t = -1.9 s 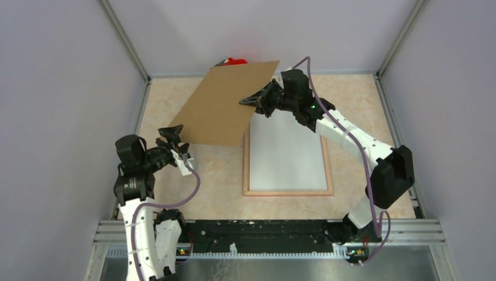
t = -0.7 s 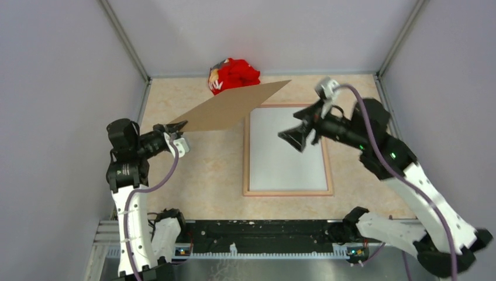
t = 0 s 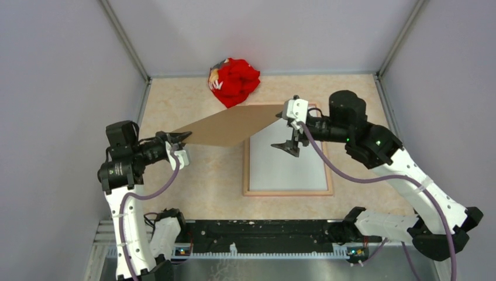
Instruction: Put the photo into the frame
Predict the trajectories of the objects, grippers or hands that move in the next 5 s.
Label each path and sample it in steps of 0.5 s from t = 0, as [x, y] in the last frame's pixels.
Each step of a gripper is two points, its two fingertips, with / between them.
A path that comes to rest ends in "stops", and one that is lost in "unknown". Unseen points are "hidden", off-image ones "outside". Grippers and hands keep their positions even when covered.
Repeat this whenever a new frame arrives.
brown backing board: [230, 124] [228, 126] [227, 128] [229, 118] [251, 101] [266, 111] [280, 127] [286, 132] [287, 135] stops
robot's left gripper: [191, 133]/[191, 133] [192, 134]/[192, 134] [192, 133]/[192, 133] [170, 89]/[189, 113] [145, 68]/[174, 85] [160, 85]/[182, 101] [183, 110]/[199, 125] [187, 120]/[202, 135] stops
robot's right gripper: [271, 143]/[276, 116] [265, 136]/[268, 114] [260, 127]/[260, 122] [251, 120]/[251, 120] [253, 87]/[253, 87] [289, 83]/[289, 83] [312, 107]/[312, 107] [312, 110]/[312, 110] [310, 114]/[310, 114] [310, 117]/[310, 117] [310, 118]/[310, 118]

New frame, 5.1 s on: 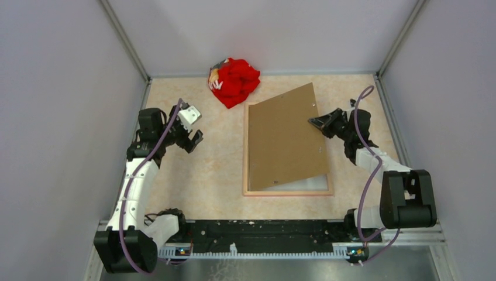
robot's left gripper: [188, 122]/[202, 138] [189, 122]/[203, 138] [190, 122]/[203, 138] [190, 124]/[204, 139] [191, 125]/[204, 140] [192, 125]/[205, 141] [192, 125]/[205, 141] [193, 126]/[206, 141] [194, 127]/[207, 143] [194, 129]/[207, 145] [195, 131]/[207, 148]
robot's right gripper: [310, 119]/[311, 120] [311, 123]/[311, 123] [312, 124]/[312, 124] [314, 127]/[314, 127] [314, 125]/[314, 125] [313, 123]/[313, 123] [314, 123]/[314, 123] [313, 125]/[313, 125] [308, 128]/[308, 129] [304, 133]/[316, 140] [298, 133]/[314, 139]

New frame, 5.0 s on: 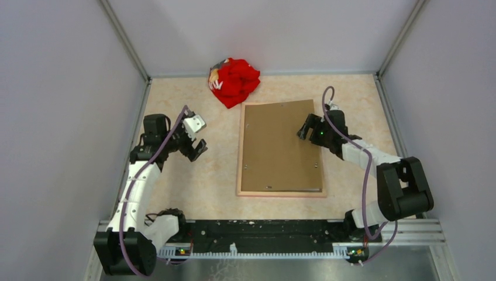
robot's left gripper: [195, 131]/[207, 148] [195, 131]/[207, 148] [195, 131]/[207, 148] [210, 137]/[219, 149] [231, 152]/[236, 159] [235, 157]/[237, 160] stops
robot's right gripper: [298, 133]/[314, 139] [293, 133]/[314, 136] [290, 129]/[312, 129] [284, 121]/[293, 122] [254, 159]/[260, 160] [243, 164]/[248, 165] [244, 167]/[248, 168] [242, 167]/[246, 167] [240, 167]/[244, 167] stops

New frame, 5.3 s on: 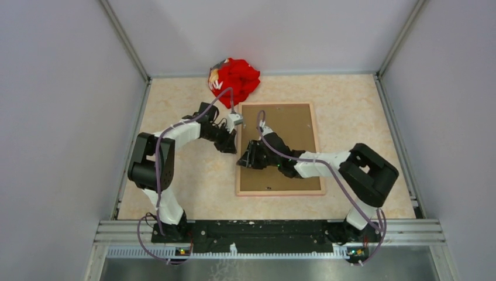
robot's left gripper: [235, 151]/[236, 152] [238, 136]/[241, 138] [239, 135]/[240, 136] [239, 136]/[240, 136] [239, 136]/[240, 136] [239, 136]/[240, 136] [239, 136]/[240, 136] [239, 136]/[240, 136] [239, 138]/[240, 138] [231, 147]/[232, 148] [237, 165]/[237, 166]
robot's right gripper: [238, 162]/[243, 162] [251, 135]/[258, 136] [246, 131]/[251, 132] [245, 127]/[249, 128] [244, 126]/[247, 127] [243, 125]/[246, 126] [242, 125]/[245, 126] [242, 125]/[244, 126] [240, 124]/[244, 126] [292, 93]/[306, 101] [307, 117]/[322, 127]

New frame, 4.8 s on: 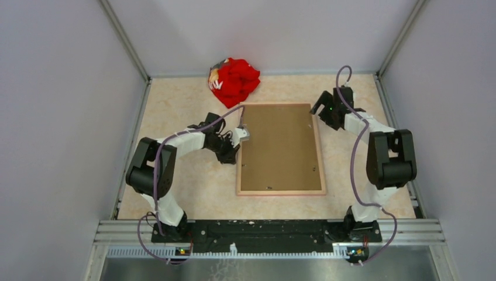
brown backing board: [281, 147] [284, 148] [267, 152] [260, 146] [260, 146] [260, 146] [261, 149] [268, 154] [273, 157] stops
wooden picture frame: [281, 148] [284, 149] [267, 153] [260, 147] [260, 147] [260, 147] [261, 149] [268, 154] [273, 158] stops
robot's left gripper: [235, 162]/[235, 163] [245, 174]/[245, 176] [256, 199]/[256, 200] [252, 177]/[253, 188] [211, 126]/[215, 131] [206, 129]/[210, 132] [211, 139]/[211, 140] [214, 164]/[214, 164] [218, 173]/[218, 174] [217, 160]/[219, 162] [218, 159]/[218, 160]
robot's right gripper: [311, 112]/[326, 123] [298, 109]/[313, 120] [263, 110]/[278, 116] [254, 114]/[271, 119] [306, 126]/[325, 136] [309, 151]/[326, 162] [305, 143]/[321, 155] [308, 134]/[322, 147] [312, 127]/[327, 138] [261, 136]/[276, 140] [233, 154]/[245, 156]

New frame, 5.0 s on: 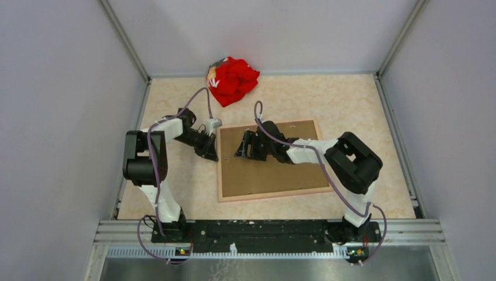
robot's left gripper: [218, 159]/[218, 160] [218, 159]/[219, 160] [218, 159]/[219, 159] [218, 159]/[219, 159] [218, 159]/[218, 159] [217, 159]/[218, 159] [211, 163]/[212, 165] [216, 175]/[217, 178] [228, 190]/[228, 193] [241, 191]/[240, 197] [212, 138]/[214, 141]
robot's right gripper: [235, 155]/[247, 157] [224, 156]/[229, 158] [220, 156]/[226, 158] [219, 156]/[224, 157] [218, 155]/[223, 157] [216, 153]/[225, 156] [292, 116]/[307, 126] [311, 136]/[326, 148] [295, 112]/[309, 122] [280, 107]/[297, 115] [302, 156]/[320, 165]

